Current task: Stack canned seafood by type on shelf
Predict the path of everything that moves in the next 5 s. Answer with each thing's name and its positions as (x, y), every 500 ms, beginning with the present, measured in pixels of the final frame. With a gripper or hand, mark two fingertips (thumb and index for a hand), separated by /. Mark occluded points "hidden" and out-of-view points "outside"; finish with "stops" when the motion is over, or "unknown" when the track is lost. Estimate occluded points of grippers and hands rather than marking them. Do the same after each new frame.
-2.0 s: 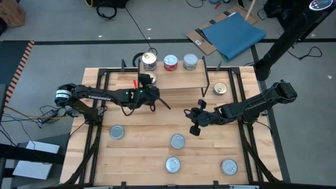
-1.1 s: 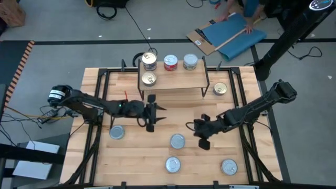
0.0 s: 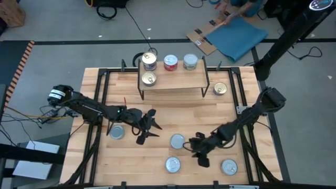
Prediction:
red-labelled seafood can: (173, 164) (172, 165) (171, 165) (170, 165) (170, 165) (170, 165) (170, 165) (171, 166) (188, 151) hidden hidden
wooden stick: (223, 23) (212, 29) (214, 28) stops
robot's right gripper: (192, 157)/(192, 153) (180, 160)/(181, 157) (178, 161)/(180, 157) (176, 162)/(178, 158) (176, 161)/(178, 157) (176, 161)/(178, 157) (175, 161)/(177, 157) (176, 161)/(177, 159) (192, 144)/(192, 144) (202, 122)/(202, 122) (192, 108)/(192, 108)

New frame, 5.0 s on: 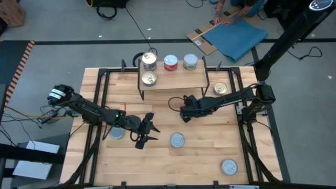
red-labelled seafood can: hidden (178, 115) (178, 115) (177, 115) (177, 115) (176, 117) (175, 121) (175, 126) (177, 129) stops
hand on the right: (224, 20)/(220, 23) (223, 20)/(220, 23) (223, 20)/(220, 23) (223, 20)/(220, 23) (223, 20)/(220, 23) (223, 20)/(220, 23) (223, 20)/(220, 23) (223, 20)/(220, 23) (223, 20)/(220, 23) (218, 23)/(215, 26) (215, 25)/(212, 28)
robot's right gripper: (192, 108)/(192, 108) (184, 110)/(184, 110) (181, 112)/(181, 112) (178, 125)/(178, 121) (177, 124)/(177, 122) (175, 125)/(175, 125) (174, 124)/(174, 124) (174, 126)/(174, 126) (176, 128)/(176, 128) (175, 126)/(176, 126) (174, 123)/(176, 121)

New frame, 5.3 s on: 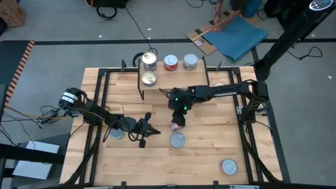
red-labelled seafood can: (178, 125) (178, 125) (178, 125) (176, 125) (175, 125) (171, 120) (170, 104) (170, 88) (169, 78) stops
hand on the left: (219, 22)/(216, 24) (219, 22)/(216, 24) (219, 22)/(216, 24) (219, 22)/(216, 24) (219, 22)/(216, 24) (219, 22)/(216, 24) (220, 22)/(217, 24) (220, 22)/(217, 24) (220, 22)/(217, 24) (220, 22)/(216, 24) (219, 12)/(216, 14)
robot's left gripper: (161, 133)/(161, 133) (161, 133)/(161, 133) (161, 133)/(161, 133) (161, 133)/(161, 133) (161, 133)/(161, 133) (161, 133)/(161, 133) (161, 133)/(161, 133) (161, 133)/(161, 133) (161, 133)/(161, 133) (160, 133)/(160, 133) (150, 136)/(150, 136)
robot's right gripper: (172, 123)/(173, 118) (179, 128)/(178, 119) (179, 129)/(178, 120) (178, 129)/(177, 120) (177, 130)/(175, 123) (172, 122)/(171, 116) (167, 90)/(167, 85) (171, 83)/(170, 78) (170, 85)/(170, 75) (171, 92)/(171, 83) (179, 110)/(179, 109)

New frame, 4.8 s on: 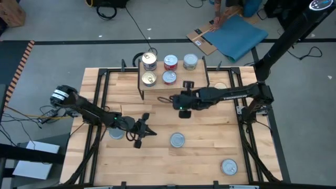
pale blue seafood can: (117, 132) (117, 132) hidden hidden hidden hidden (122, 133) (122, 132) (122, 132) (124, 132) (135, 135)
hand on the left: (219, 22)/(216, 24) (219, 7)/(216, 9) (223, 9)/(220, 11) (228, 12)/(225, 14) (229, 12)/(226, 14) (231, 12)/(227, 14) (230, 12)/(226, 14) (229, 12)/(226, 14) stops
robot's left gripper: (157, 135)/(157, 135) (133, 139)/(133, 139) (118, 137)/(119, 141) (120, 136)/(121, 139) (122, 136)/(122, 136) (131, 142)/(131, 142) (128, 140)/(129, 143) (126, 137)/(127, 138) (124, 134)/(125, 137) (125, 137)/(125, 137) (138, 143)/(138, 143)
robot's right gripper: (180, 99)/(180, 96) (176, 118)/(176, 118) (177, 123)/(177, 122) (177, 123)/(177, 122) (177, 123)/(177, 122) (177, 123)/(177, 122) (177, 127)/(177, 127) stops

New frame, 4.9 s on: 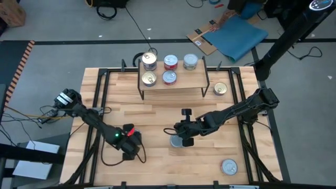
pale blue seafood can: (133, 134) (140, 135) (140, 135) (140, 135) (140, 135) (141, 133) (142, 127) (145, 121) (151, 115) (152, 115) (153, 121)
hand on the left: (227, 13)/(224, 15) (227, 13)/(224, 15) (227, 13)/(224, 15) (223, 7)/(218, 8) (227, 11)/(223, 13) stops
robot's left gripper: (135, 142)/(135, 142) (143, 142)/(143, 142) (137, 129)/(137, 129) (137, 126)/(138, 129) (137, 129)/(137, 129) (139, 126)/(139, 126) (140, 124)/(140, 124) (142, 121)/(142, 121) (147, 117)/(147, 117) (149, 114)/(149, 114) (153, 116)/(153, 116)
robot's right gripper: (177, 127)/(177, 127) (177, 132)/(177, 132) (172, 137)/(172, 136) (172, 137)/(172, 136) (172, 137)/(172, 136) (172, 137)/(172, 136) (171, 137)/(171, 137) (167, 136)/(167, 132) (166, 127)/(165, 119) (163, 120)/(161, 111) (162, 122)/(160, 113)

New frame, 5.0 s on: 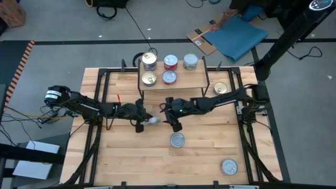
pale blue seafood can: (153, 121) (154, 128) (154, 128) (153, 126) (153, 119) (152, 111) (151, 107) (151, 109) (152, 112) (150, 111) (148, 114)
robot's left gripper: (153, 116)/(153, 116) (151, 118)/(151, 118) (148, 121)/(148, 121) (149, 121)/(149, 121) (148, 125)/(148, 125) (148, 121)/(148, 121) (147, 116)/(148, 116) (144, 113)/(145, 117) (140, 114)/(142, 118) stops
robot's right gripper: (162, 122)/(160, 113) (158, 130)/(156, 120) (156, 140)/(155, 136) (153, 133)/(152, 132) (149, 129)/(149, 128) (149, 128)/(149, 125) (155, 115)/(157, 110) (149, 114)/(156, 107) (147, 116)/(155, 110) (148, 115)/(154, 109) (149, 115)/(152, 111)

